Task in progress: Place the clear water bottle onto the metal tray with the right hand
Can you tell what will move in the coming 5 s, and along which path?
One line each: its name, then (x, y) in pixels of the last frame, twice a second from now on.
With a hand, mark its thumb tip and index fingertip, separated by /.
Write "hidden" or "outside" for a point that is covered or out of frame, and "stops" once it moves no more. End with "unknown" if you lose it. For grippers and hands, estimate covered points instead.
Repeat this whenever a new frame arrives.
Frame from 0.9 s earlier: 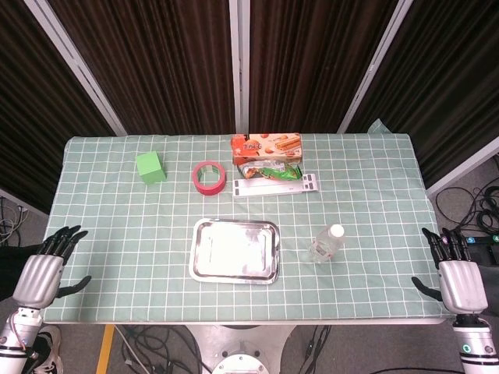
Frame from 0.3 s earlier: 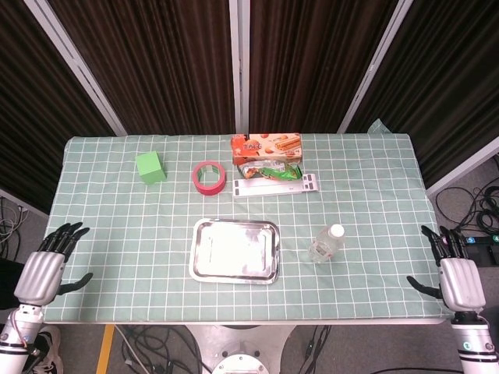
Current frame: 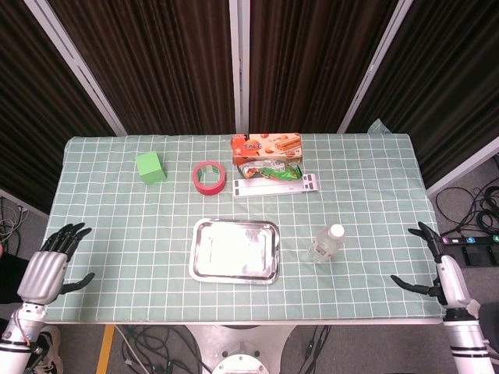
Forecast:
clear water bottle: (327, 243) (327, 243) (327, 243) (327, 243) (327, 245) (332, 239) (311, 230) (304, 223) (315, 218) (315, 215) (311, 215)
right robot hand: (391, 276)/(409, 230) (358, 272)/(368, 228) (333, 268)/(339, 223) (315, 263)/(317, 227) (315, 254)/(313, 235) (319, 243)/(318, 230) (299, 233)/(298, 221) (289, 228)/(289, 216) (298, 224)/(298, 212) (298, 222)/(299, 208) (295, 222)/(296, 208)

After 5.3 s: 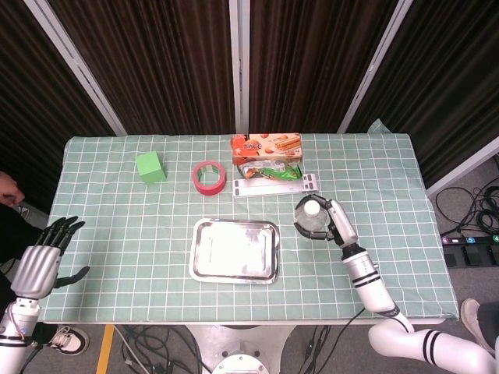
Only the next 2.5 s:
clear water bottle: (310, 217) (263, 222) (247, 231) (245, 240) (249, 242) (250, 242)
right robot hand: (295, 224)/(296, 209) (248, 228)/(247, 213) (233, 238)/(232, 224) (230, 246)/(228, 232) (244, 260)/(238, 216) (298, 259)/(291, 206)

